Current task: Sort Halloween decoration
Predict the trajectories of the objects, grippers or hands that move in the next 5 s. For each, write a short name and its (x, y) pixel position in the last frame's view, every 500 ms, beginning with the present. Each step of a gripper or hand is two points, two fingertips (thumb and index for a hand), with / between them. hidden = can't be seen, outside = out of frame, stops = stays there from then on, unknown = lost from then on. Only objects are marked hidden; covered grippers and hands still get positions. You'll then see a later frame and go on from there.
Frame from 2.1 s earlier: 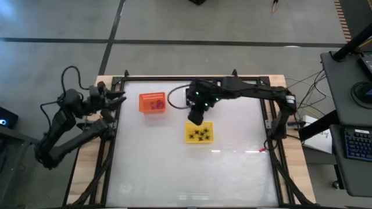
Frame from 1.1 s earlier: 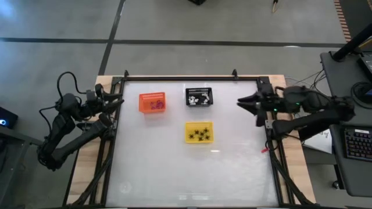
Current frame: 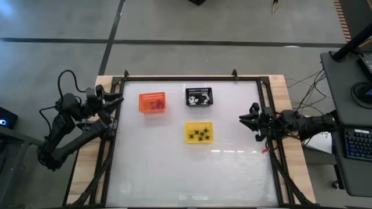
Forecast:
robot's left gripper: (123, 94)/(124, 98) (123, 94)/(124, 98) (123, 94)/(124, 98) (124, 95)/(125, 99) (124, 96)/(126, 100) (129, 92)/(130, 96) (138, 94)/(139, 97) stops
robot's right gripper: (237, 121)/(237, 119) (235, 124)/(234, 121) (232, 127)/(232, 124) (231, 131)/(231, 129) stops

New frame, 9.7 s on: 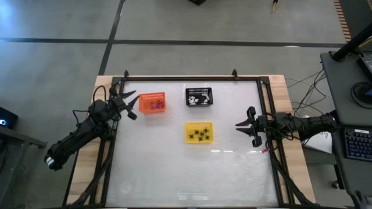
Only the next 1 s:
gloved human hand: (369, 198)/(357, 191) (365, 187)/(352, 179) (362, 176)/(348, 168)

